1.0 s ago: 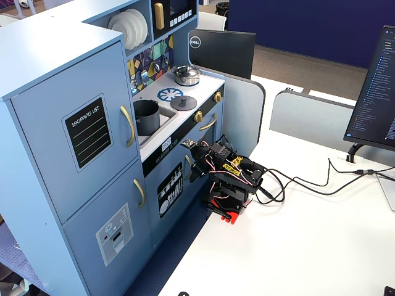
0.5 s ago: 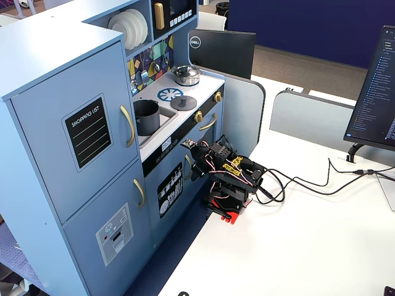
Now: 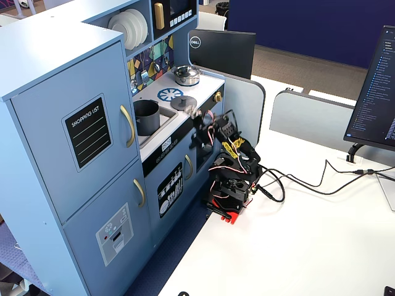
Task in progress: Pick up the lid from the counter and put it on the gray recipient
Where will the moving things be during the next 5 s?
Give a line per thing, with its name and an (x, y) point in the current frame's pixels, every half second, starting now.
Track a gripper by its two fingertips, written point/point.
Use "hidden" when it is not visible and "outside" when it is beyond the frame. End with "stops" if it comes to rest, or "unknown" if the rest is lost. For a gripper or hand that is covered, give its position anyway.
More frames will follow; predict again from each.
gray round lid: (183, 102) (183, 102) (183, 102) (183, 102) (183, 102) (183, 102) (181, 95) (178, 82) (158, 87) (147, 101) (144, 105)
black robot gripper: (189, 147)/(191, 149) (191, 107)/(195, 112) (185, 104)/(192, 107) (179, 101)/(188, 103) (174, 100)/(186, 99) (174, 100)/(183, 98) (176, 93)/(182, 91) (174, 80)/(180, 78) (155, 85)/(160, 82) (142, 99)/(147, 96) (137, 104)/(142, 101)

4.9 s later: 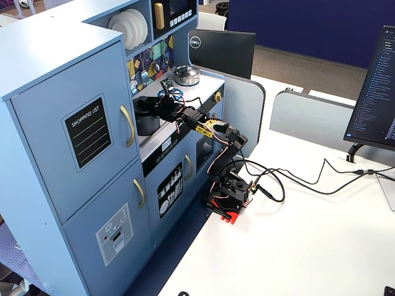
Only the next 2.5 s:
black robot gripper: (137, 103)/(141, 100) (137, 107)/(143, 103) (139, 114)/(152, 106) (169, 153)/(175, 151) (188, 179)/(189, 180) (189, 182)/(191, 183)

